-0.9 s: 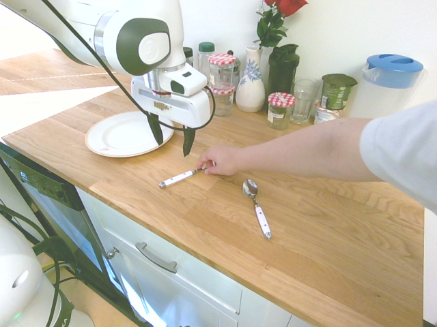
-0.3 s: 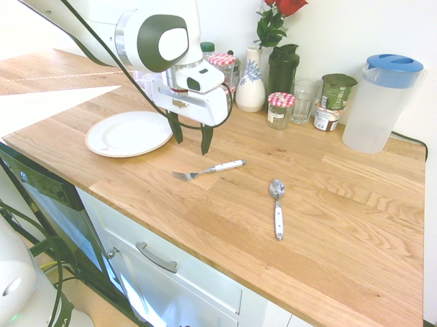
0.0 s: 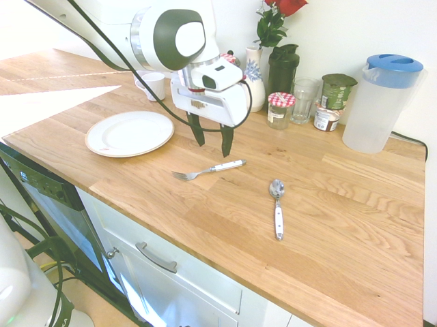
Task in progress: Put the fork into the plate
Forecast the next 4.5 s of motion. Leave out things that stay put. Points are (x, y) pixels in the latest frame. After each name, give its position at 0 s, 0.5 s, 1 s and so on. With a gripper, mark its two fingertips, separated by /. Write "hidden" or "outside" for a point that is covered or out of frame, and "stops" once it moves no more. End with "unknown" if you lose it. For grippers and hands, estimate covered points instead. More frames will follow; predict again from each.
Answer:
white-handled fork: (210, 170) (210, 170) (210, 170) (210, 170) (212, 172) (215, 175) (216, 155) (188, 126) (126, 120) (114, 133)
robot gripper: (201, 145)/(225, 157) (201, 158)/(222, 173) (206, 166)/(223, 183) (211, 168)/(224, 184) (215, 170)/(223, 181) (217, 172)/(222, 179) (218, 152)/(222, 157) (191, 122)/(195, 127) (128, 117)/(132, 121) (116, 130)/(120, 134)

